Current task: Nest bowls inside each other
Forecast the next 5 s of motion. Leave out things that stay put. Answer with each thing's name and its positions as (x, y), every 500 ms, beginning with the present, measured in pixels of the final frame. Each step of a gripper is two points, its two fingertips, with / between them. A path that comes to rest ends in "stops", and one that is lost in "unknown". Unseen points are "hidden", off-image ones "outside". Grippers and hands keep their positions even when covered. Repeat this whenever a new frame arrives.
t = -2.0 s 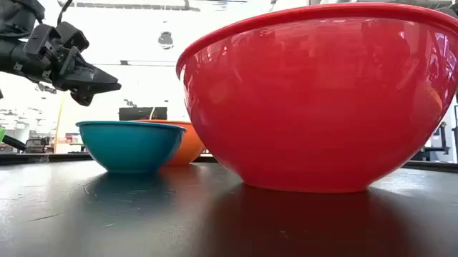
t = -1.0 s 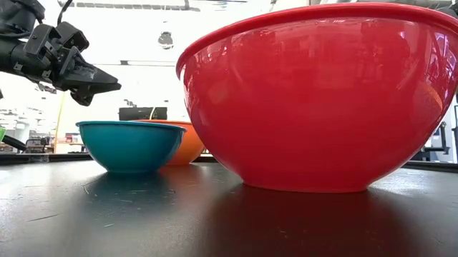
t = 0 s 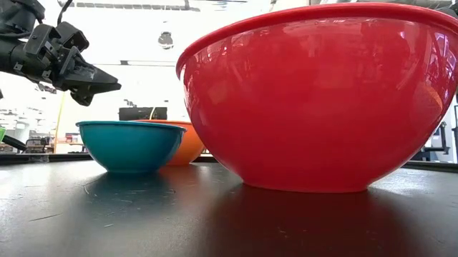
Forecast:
orange bowl: (170, 142) (170, 142) (170, 142) (170, 142) (170, 142) (171, 134) (179, 94) (197, 35) (252, 17) (294, 53) hidden
black robot gripper: (121, 86)/(117, 80) (122, 85)/(119, 78) (129, 78)/(128, 71) (139, 88)/(139, 85) (142, 119)/(150, 117) (142, 126)/(148, 125) (151, 89)/(157, 87) outside outside (247, 46)/(254, 43) (249, 60)/(263, 56)

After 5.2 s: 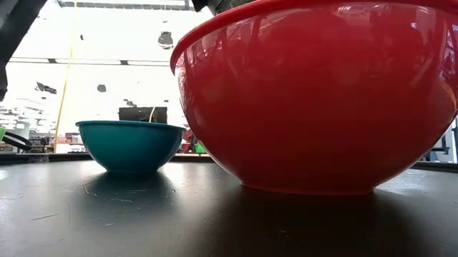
black robot gripper: (250, 68)/(268, 64) (240, 46)/(258, 43) (249, 80)/(267, 77) (259, 114)/(276, 112) (276, 134)/(289, 133) (277, 137)/(288, 136) (279, 138)/(286, 137) (281, 136)/(286, 135) (281, 114)/(285, 113) (262, 67)/(268, 65) (251, 38)/(256, 36)

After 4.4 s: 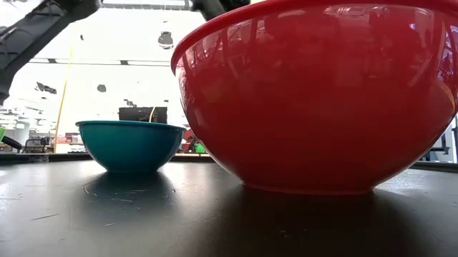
black robot gripper: (265, 73)/(270, 71) (253, 44)/(259, 42) (242, 14)/(248, 12) (251, 56)/(258, 54) (249, 66)/(258, 64) (244, 66)/(261, 63) (218, 64)/(234, 62) (167, 85)/(175, 84) (129, 112)/(132, 110) (128, 130)/(132, 127) (130, 138)/(134, 135)

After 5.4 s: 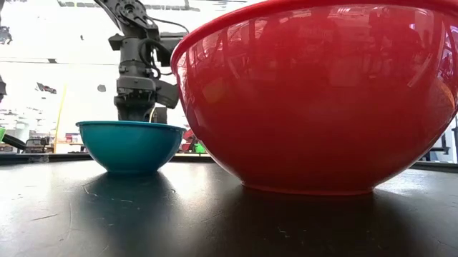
teal bowl: (131, 146) (133, 147) (180, 65) (242, 3) hidden hidden hidden hidden hidden hidden hidden
black robot gripper: (132, 148)/(135, 144) (136, 148)/(138, 146) (166, 63)/(169, 61) (224, 1)/(228, 0) (255, 62)/(261, 60) (260, 79)/(268, 77) (247, 73)/(261, 69) (194, 55)/(202, 50) (104, 18)/(87, 6) outside outside

